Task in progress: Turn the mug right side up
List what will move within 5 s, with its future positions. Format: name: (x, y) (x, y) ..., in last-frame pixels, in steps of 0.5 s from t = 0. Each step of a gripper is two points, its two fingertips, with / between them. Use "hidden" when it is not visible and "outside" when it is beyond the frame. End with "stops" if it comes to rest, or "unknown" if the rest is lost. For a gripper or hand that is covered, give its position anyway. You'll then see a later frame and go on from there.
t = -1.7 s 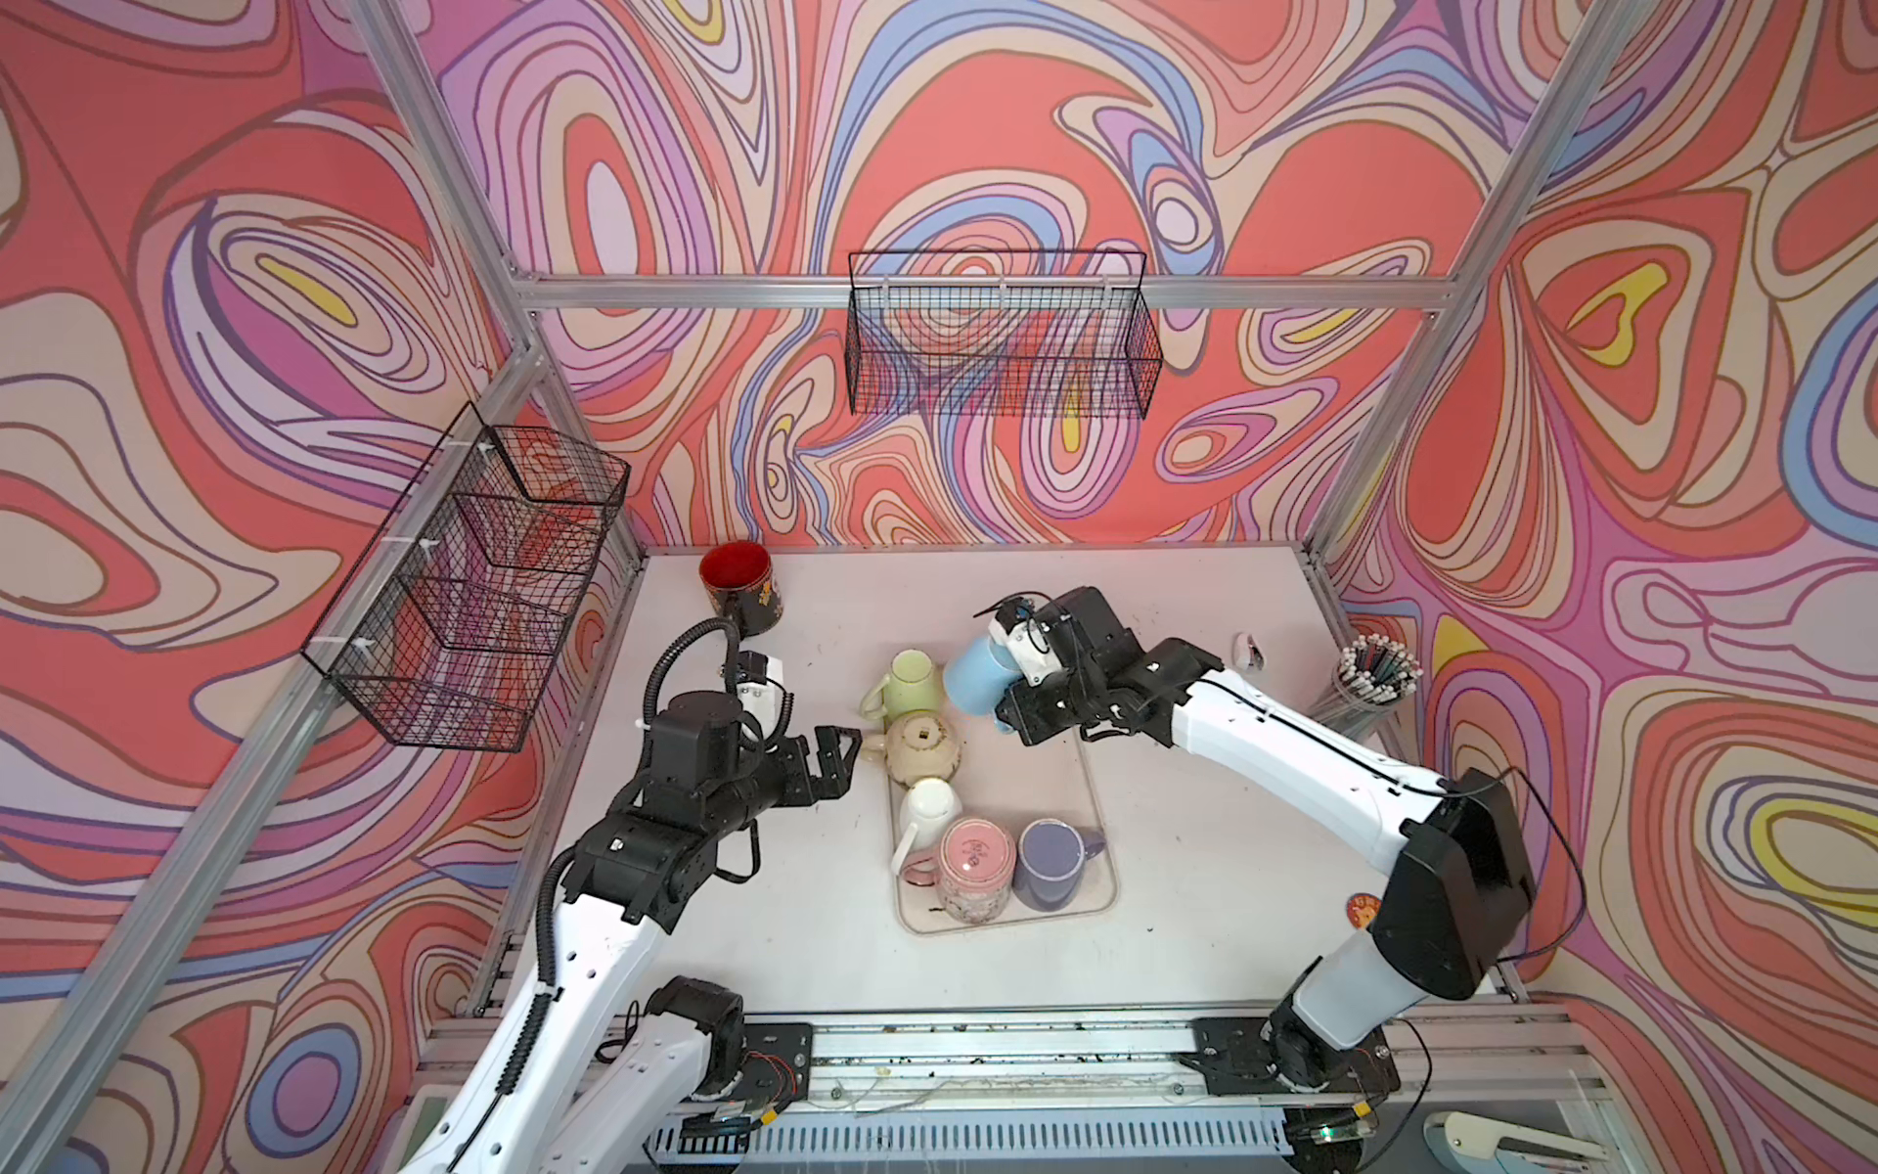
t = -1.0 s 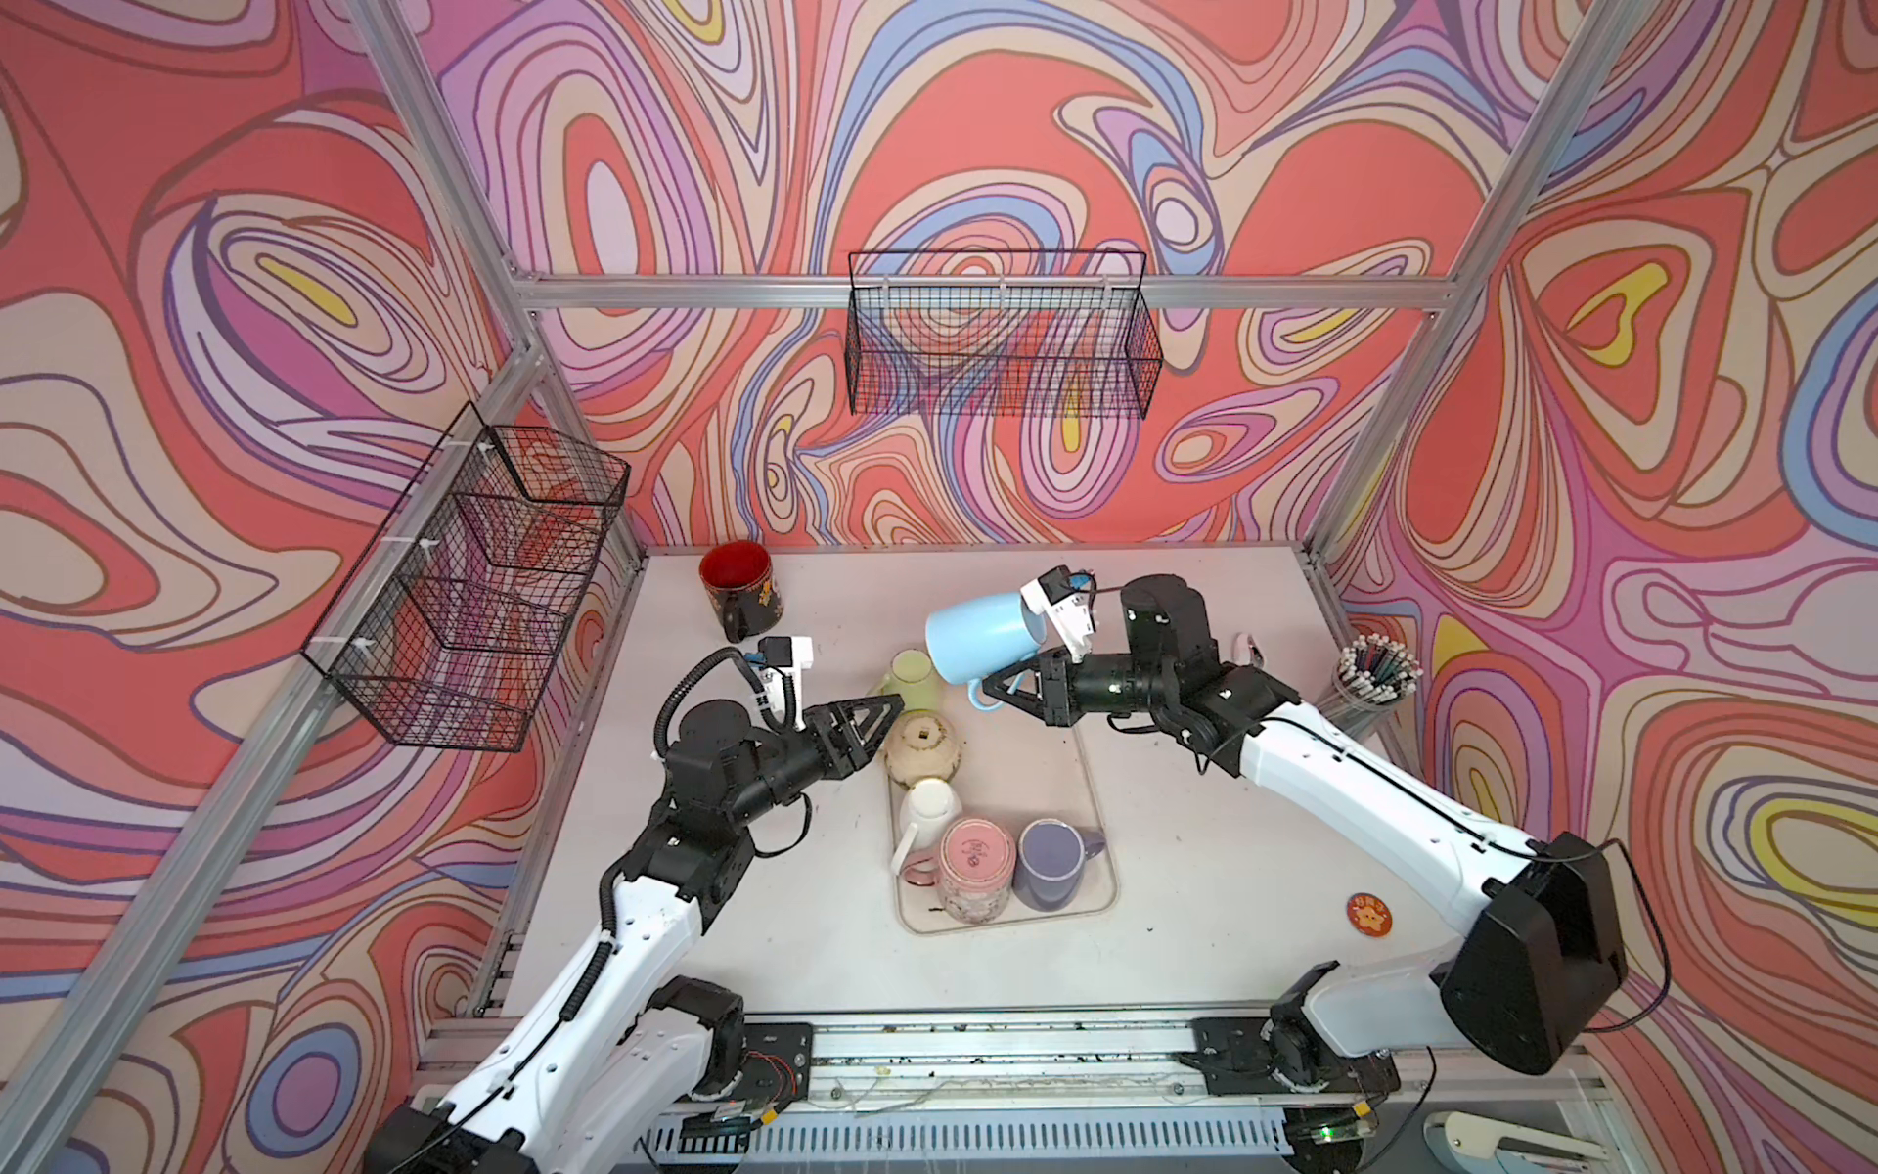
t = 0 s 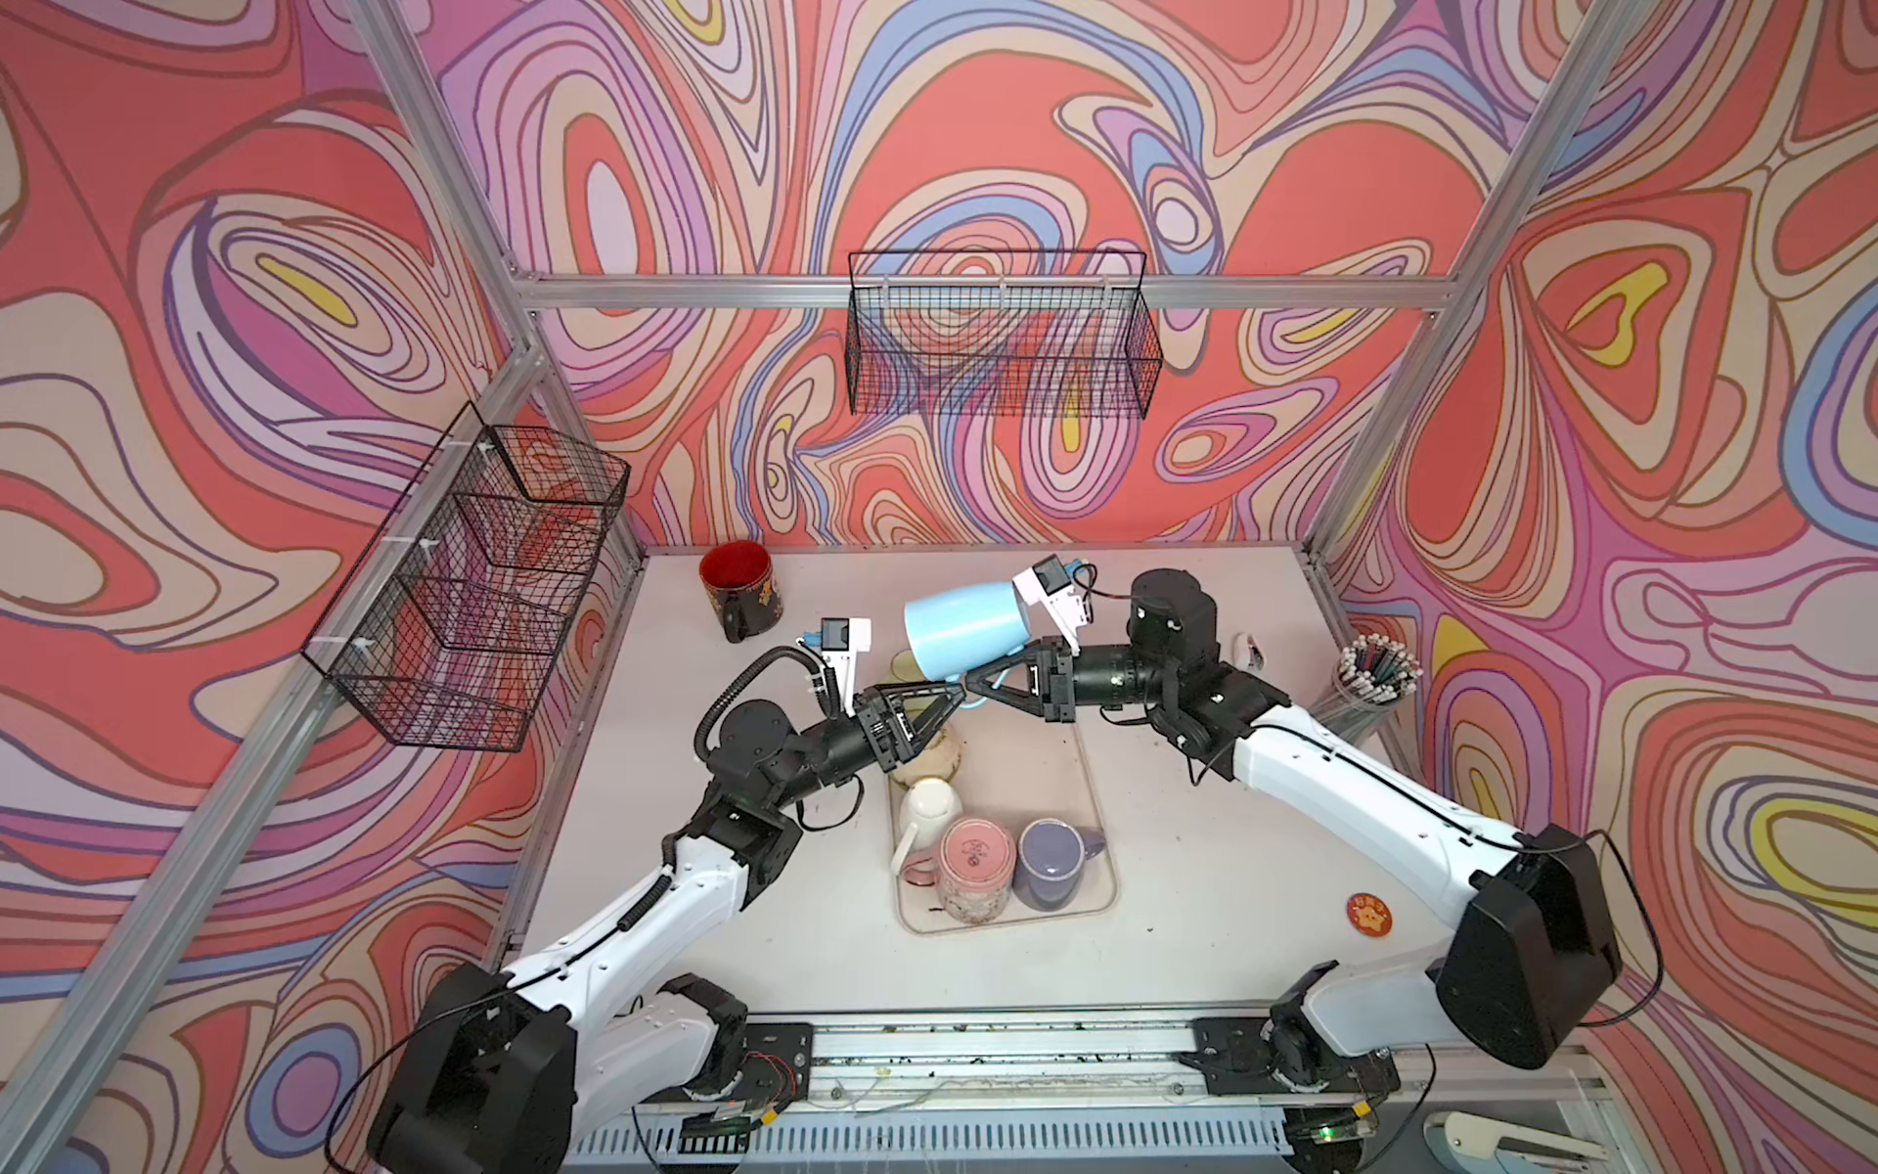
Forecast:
light blue mug: (965, 631) (965, 631) (965, 631) (964, 636) (963, 642) (962, 643) (963, 646) (964, 647) (965, 649) (950, 654) (908, 657)
robot's left gripper: (953, 688)/(963, 693) (964, 685)/(970, 688) (963, 686)/(965, 687) (958, 698)/(961, 699) (958, 699)/(961, 700) (959, 701)/(967, 703) (967, 697)/(972, 698) (971, 698)/(979, 700) (975, 695)/(978, 696) (965, 711)/(969, 712) (919, 716)/(925, 715)

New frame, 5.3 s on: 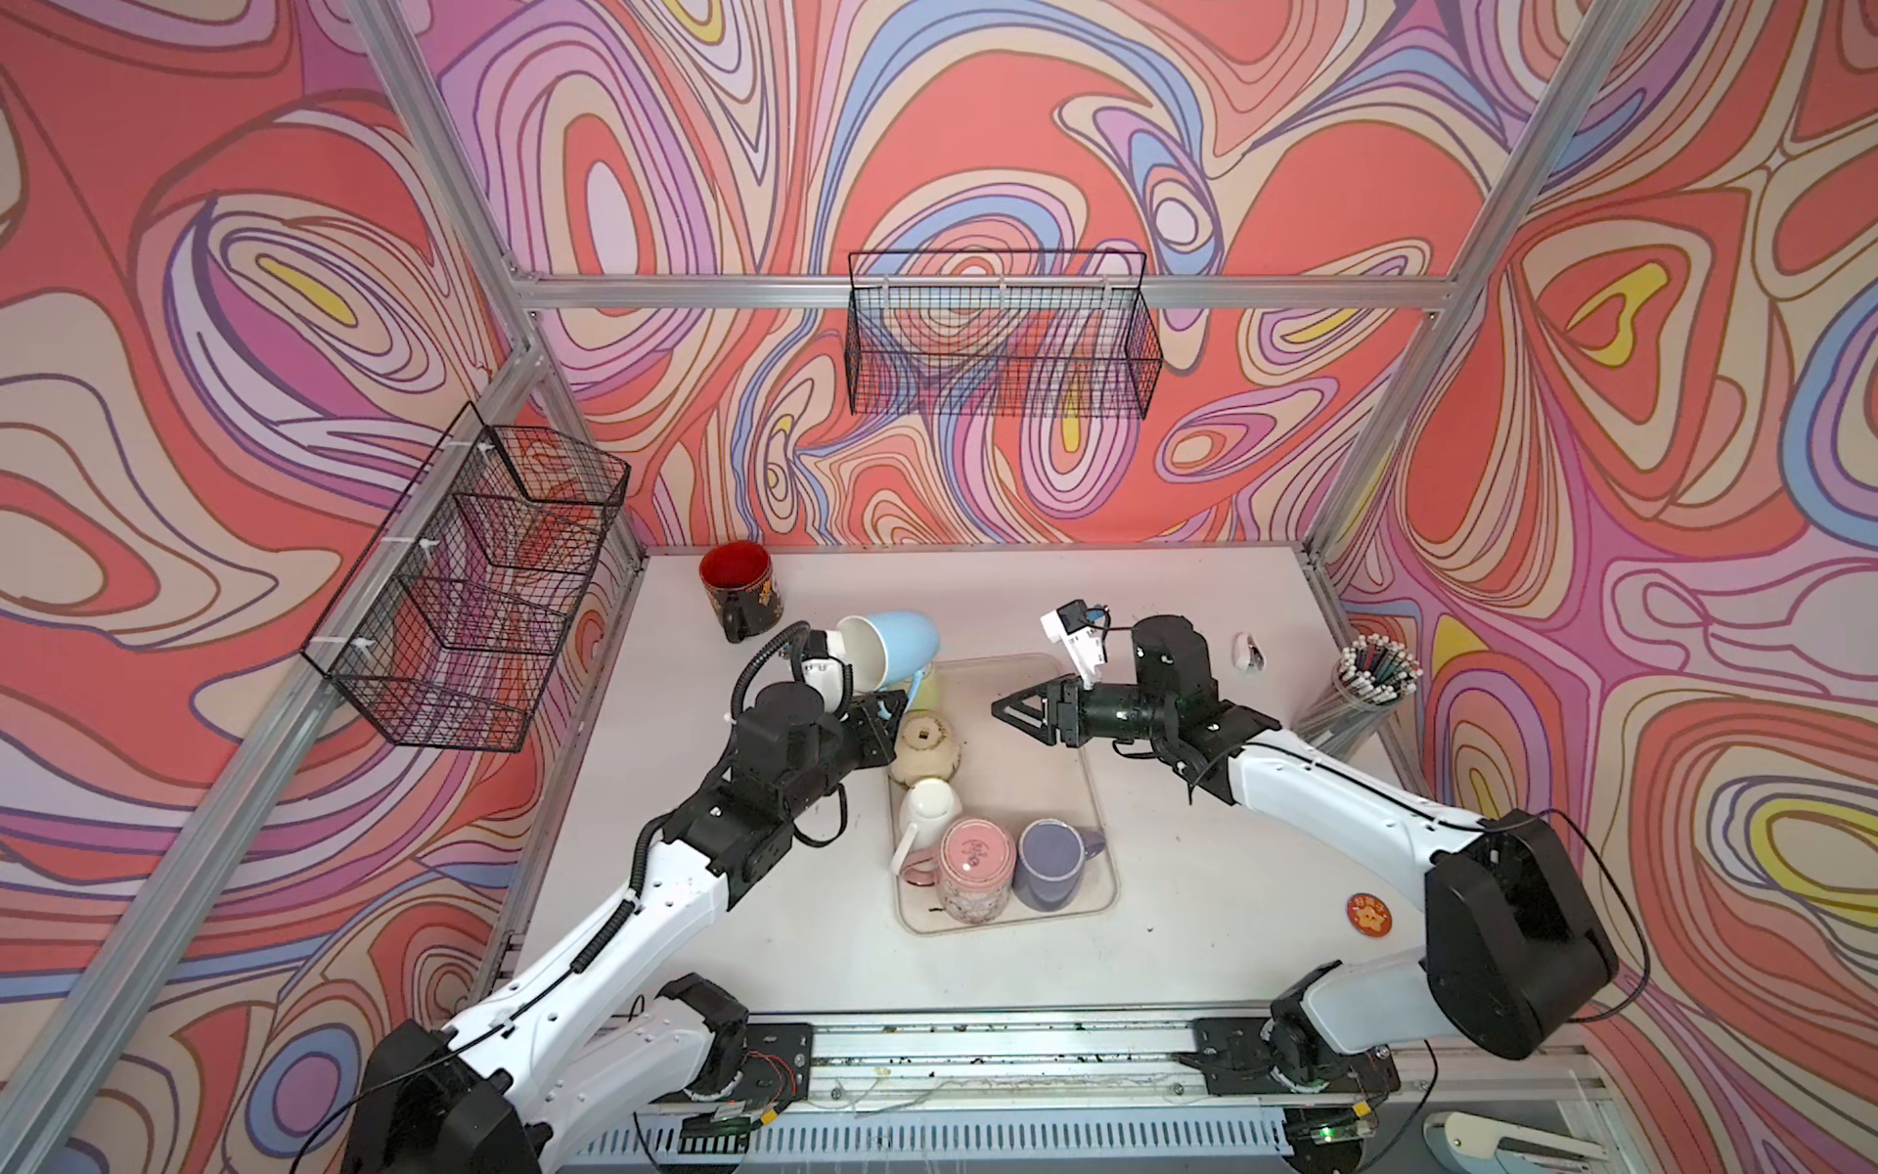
light blue mug: (886, 652) (857, 619) (848, 605) hidden hidden hidden hidden hidden hidden hidden (801, 590)
robot's left gripper: (894, 696)/(903, 695) (855, 672)/(865, 671) (846, 643)/(855, 643) (829, 617)/(839, 617) (810, 600)/(819, 600) (801, 621)/(809, 620) (798, 627)/(807, 626) (797, 623)/(806, 622) (795, 621)/(807, 620) (783, 611)/(813, 608) (777, 577)/(836, 570)
robot's right gripper: (993, 709)/(1009, 703) (1012, 737)/(1051, 724) (1015, 737)/(1060, 726) (1002, 734)/(1047, 723) (991, 722)/(1036, 713) (981, 717)/(1026, 710) (975, 718)/(1019, 712) (971, 717)/(1016, 711) (971, 717)/(1016, 711) (980, 724)/(1026, 717) (1004, 727)/(1054, 715)

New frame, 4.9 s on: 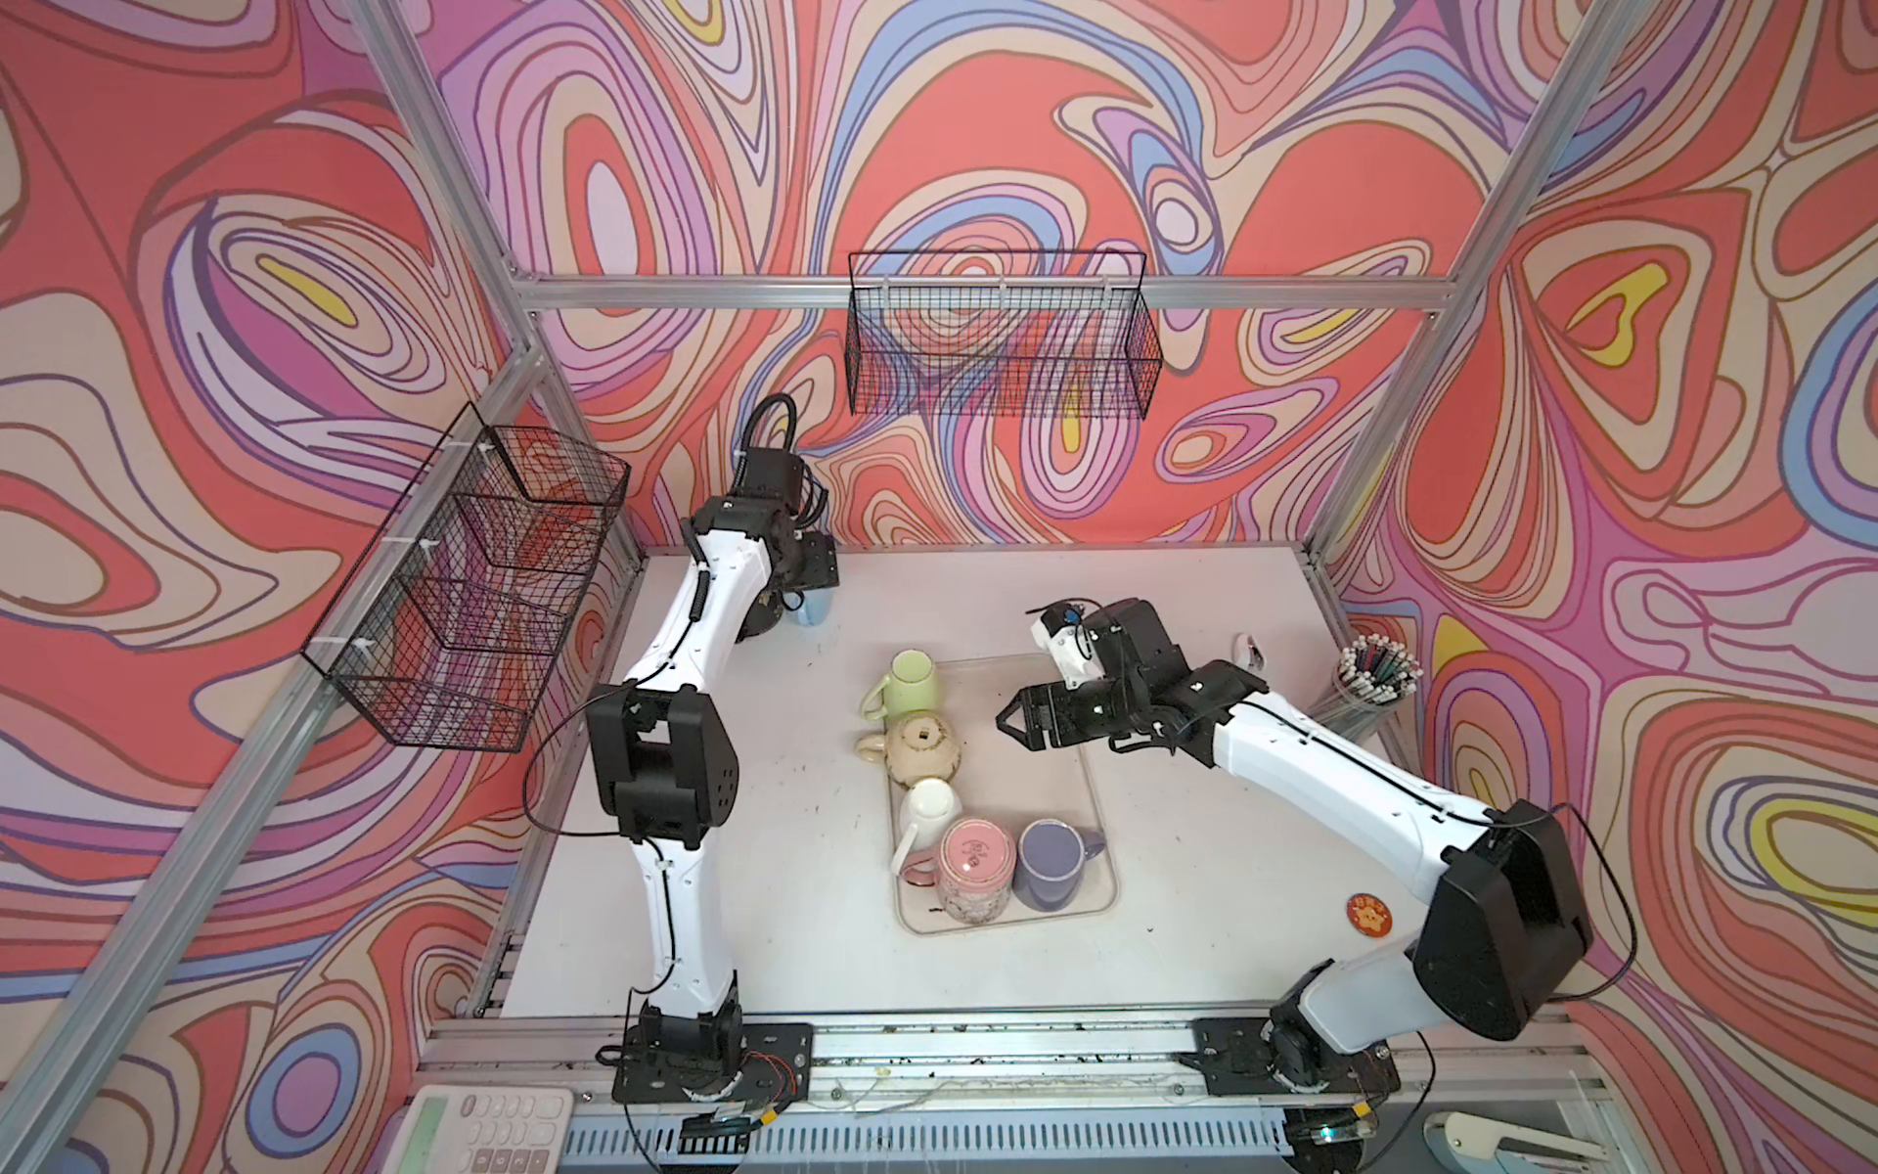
purple mug: (1051, 863) (1051, 863) (1051, 863) (1051, 863) (1049, 860) (1034, 837) (1012, 790) (1006, 757) stops
robot's left gripper: (772, 581)/(828, 573) (805, 624)/(869, 620) (827, 673)/(893, 676) (815, 696)/(883, 700) (818, 704)/(885, 710) (818, 702)/(885, 709) (821, 701)/(887, 709) stops
robot's right gripper: (998, 723)/(1046, 713) (1029, 779)/(1083, 763) (1062, 830)/(1110, 822) (1081, 851)/(1101, 848) (1066, 885)/(1089, 880) (1038, 877)/(1061, 874) (1012, 822)/(1032, 821) (1003, 769)/(1025, 769) (1054, 708)/(1074, 712) (1047, 713)/(1066, 717) (1048, 766)/(1067, 768)

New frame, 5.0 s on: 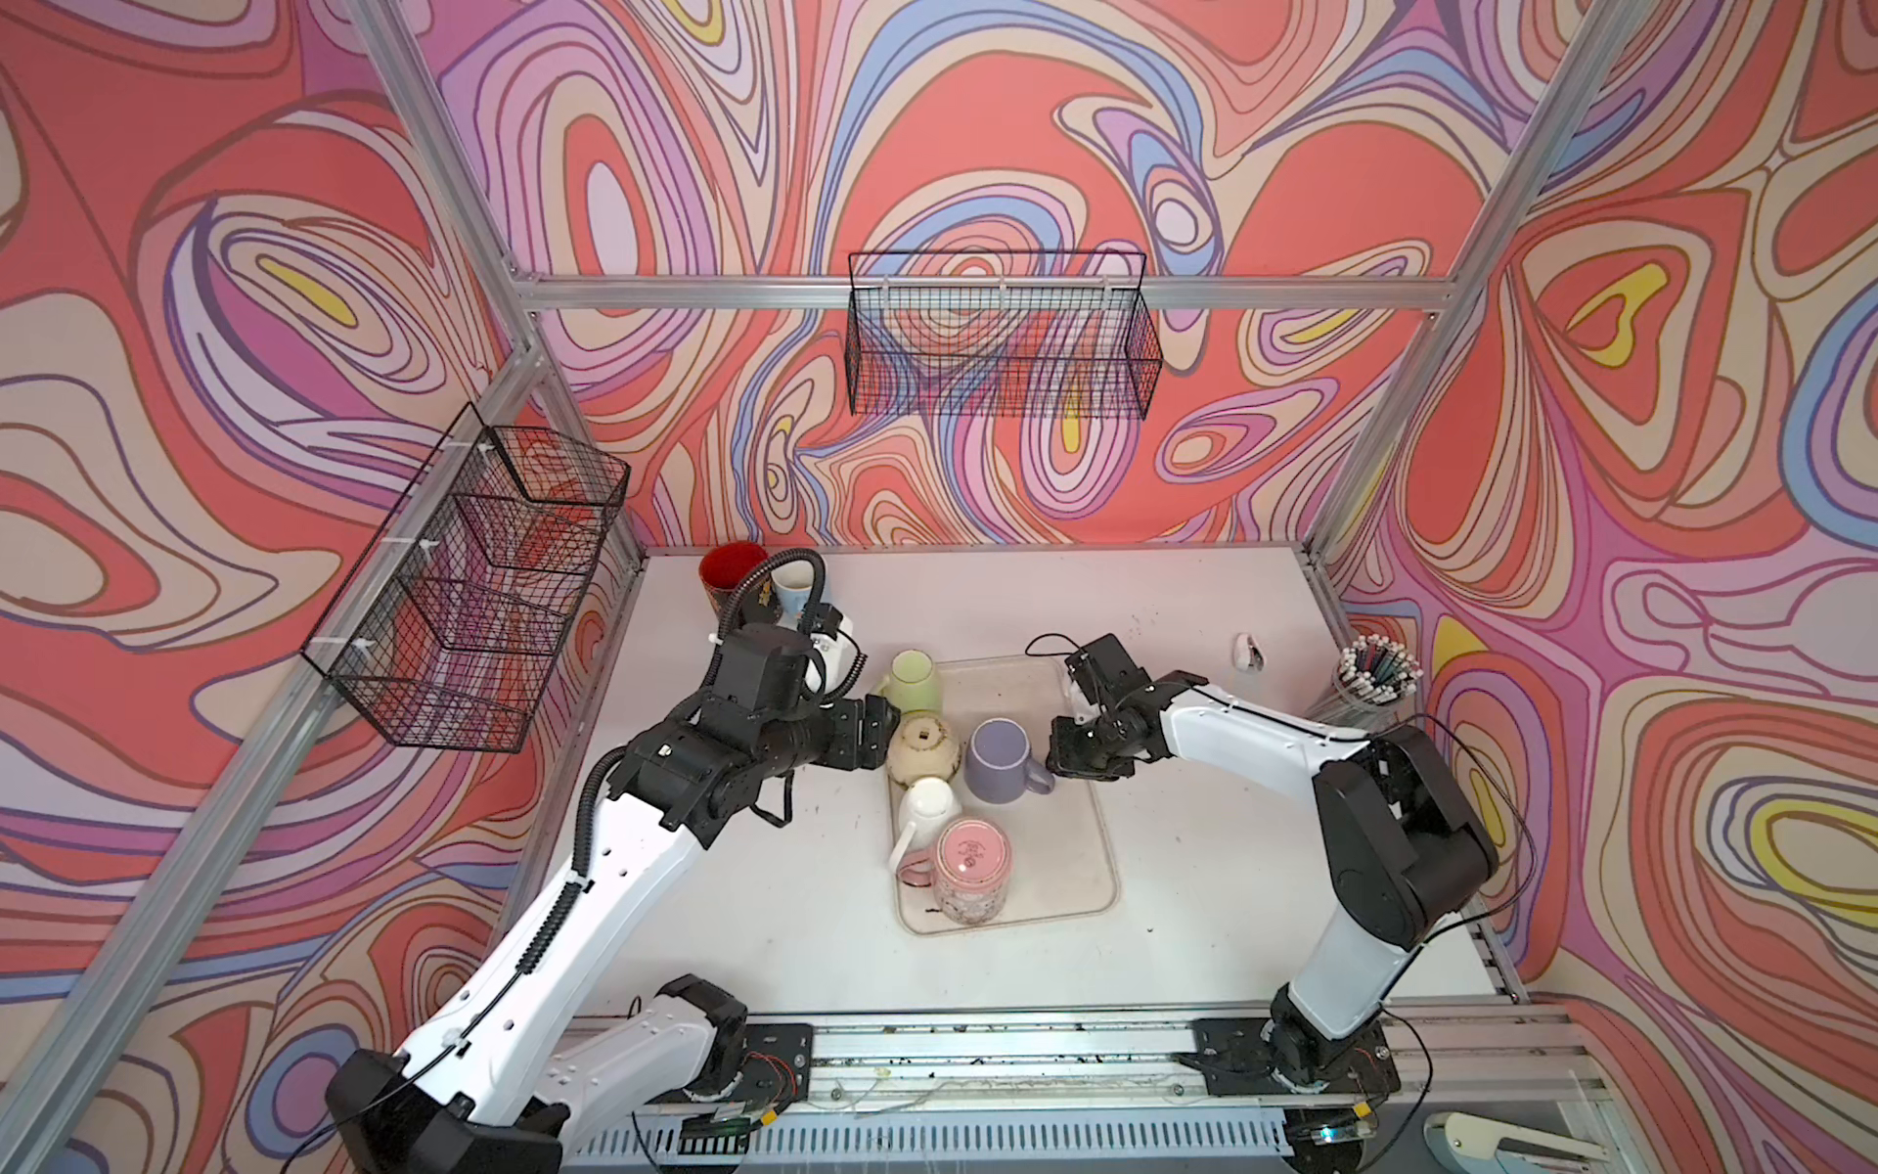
purple mug: (1001, 760) (998, 766) (995, 766) (995, 765) (998, 754) (998, 754) (1012, 725) (1023, 691) (1005, 653) (978, 624) (953, 615)
robot's left gripper: (835, 706)/(899, 716) (835, 707)/(899, 716) (831, 707)/(906, 718) (831, 707)/(907, 719) (832, 708)/(908, 720) (833, 708)/(908, 720) (835, 708)/(910, 722) (842, 707)/(914, 721) (869, 710)/(928, 716) (912, 698)/(941, 696) (922, 689)/(940, 685)
robot's right gripper: (1048, 766)/(1067, 768) (1047, 775)/(1077, 771) (1023, 790)/(1061, 773) (1013, 792)/(1037, 780) (1017, 786)/(1023, 783) (1018, 784)/(1024, 781) (1024, 759)/(1031, 756) (1040, 727)/(1046, 727) (1011, 692)/(1015, 691) (986, 661)/(988, 661) (964, 658)/(965, 658)

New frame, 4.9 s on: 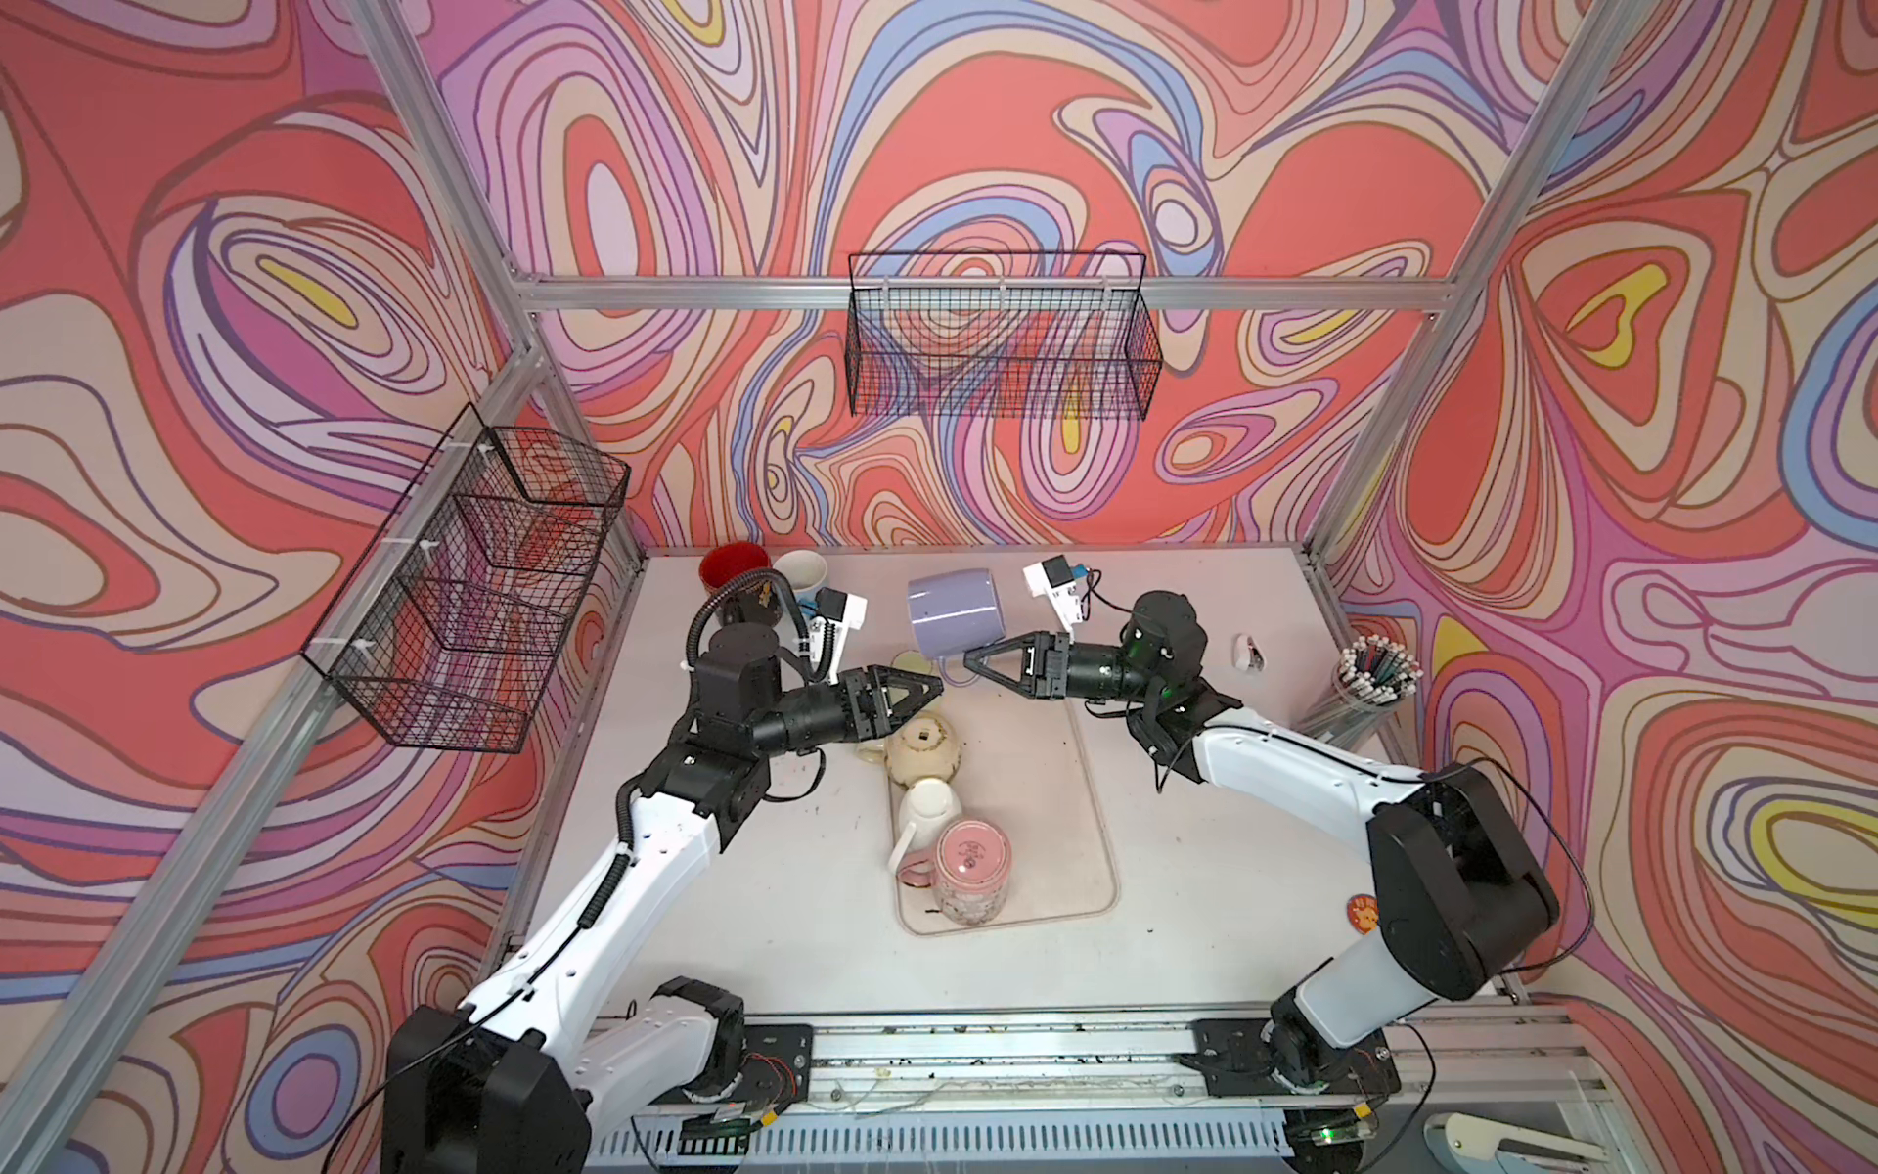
purple mug: (957, 613) (927, 622) (919, 622) (916, 619) (918, 622) (916, 625) (916, 622) (916, 622) (915, 623) (911, 629) (906, 636)
robot's right gripper: (966, 657)/(966, 658) (940, 670)/(939, 670) (927, 671)/(927, 671) stops

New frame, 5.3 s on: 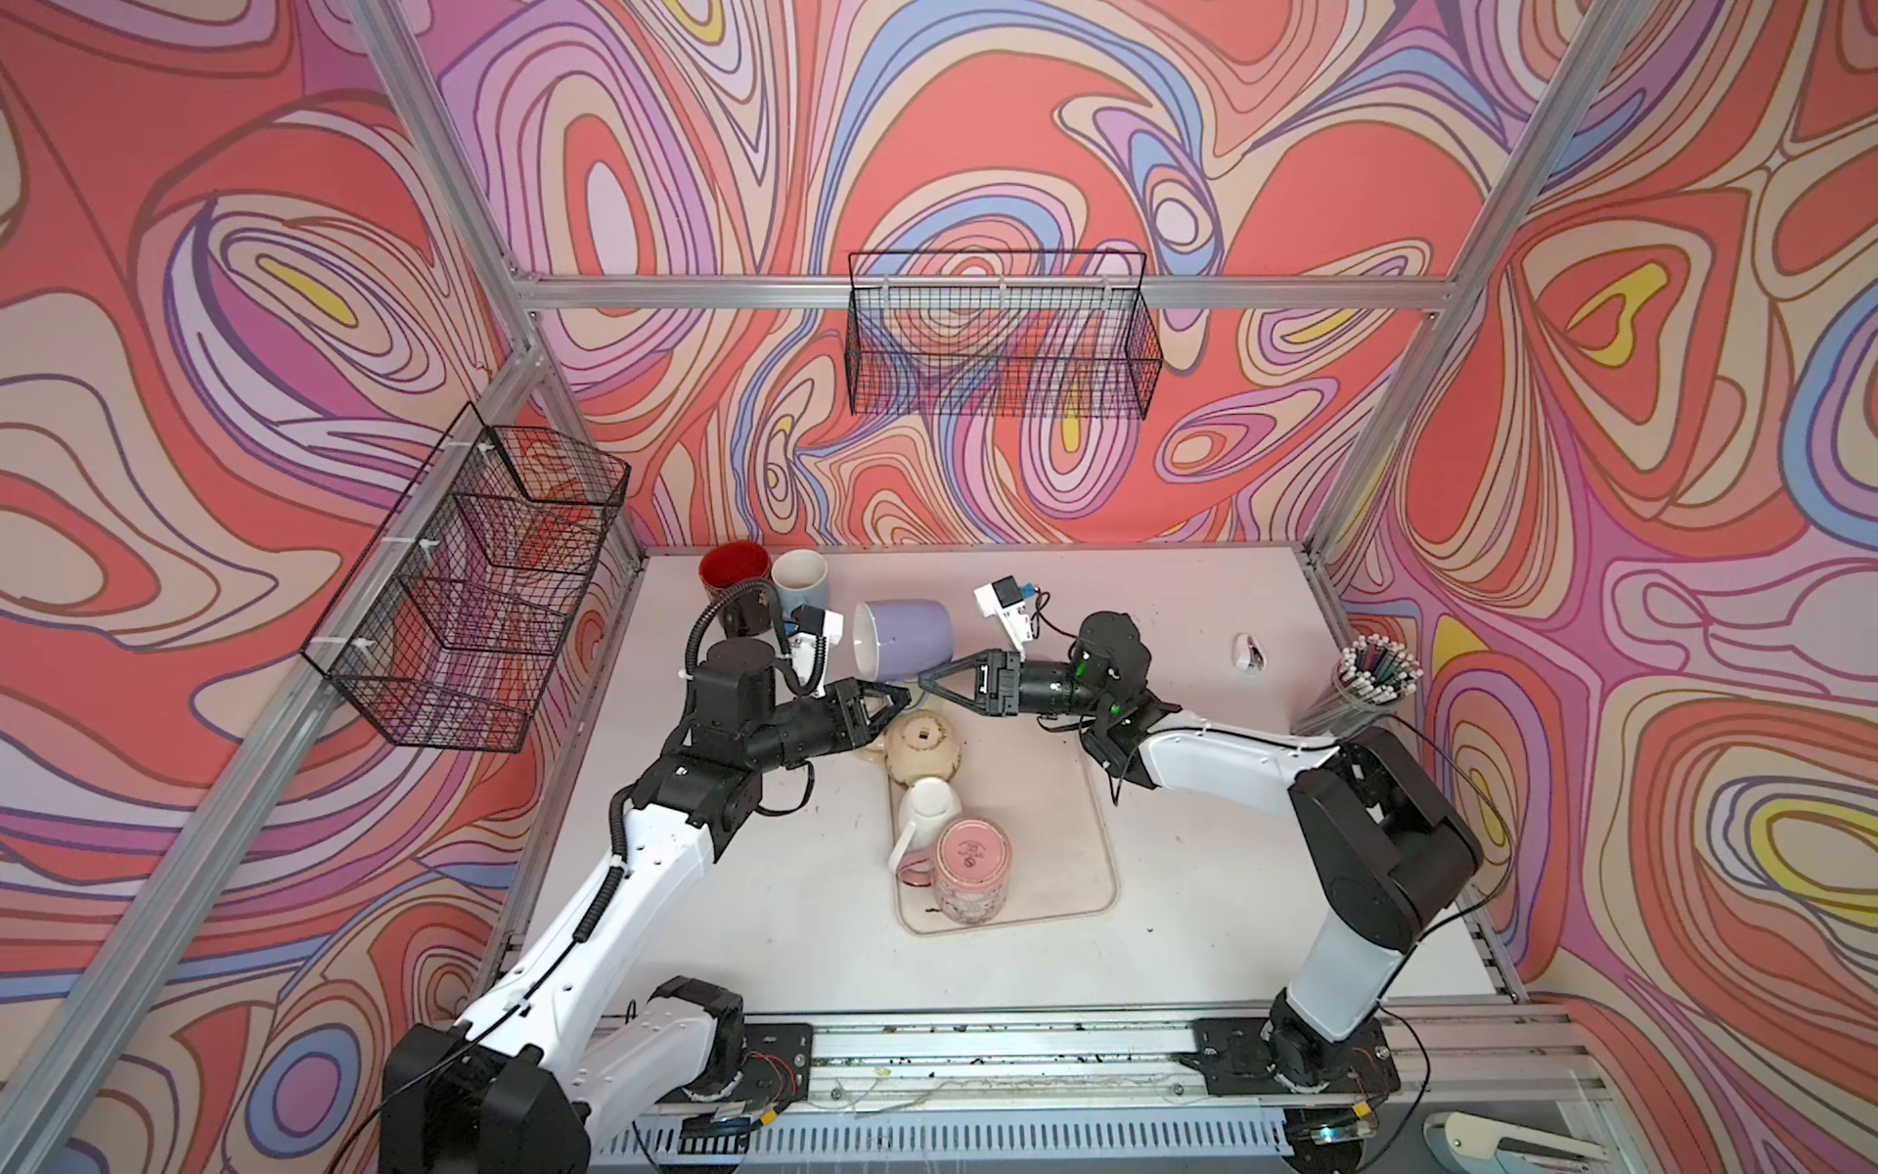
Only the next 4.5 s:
purple mug: (904, 640) (872, 619) (854, 585) hidden hidden hidden hidden hidden (860, 599) (860, 599)
robot's left gripper: (900, 697)/(907, 696) (865, 674)/(875, 672) (841, 631)/(852, 630) (841, 592)/(853, 593) (849, 591)/(860, 592) (851, 614)/(861, 615) (847, 613)/(856, 615) (846, 621)/(855, 622) (839, 616)/(859, 619) (828, 599)/(858, 602)
robot's right gripper: (921, 678)/(923, 680) (959, 688)/(972, 686) (985, 735)/(1017, 721) (994, 736)/(1034, 724) (994, 735)/(1036, 725) (993, 739)/(1034, 730) stops

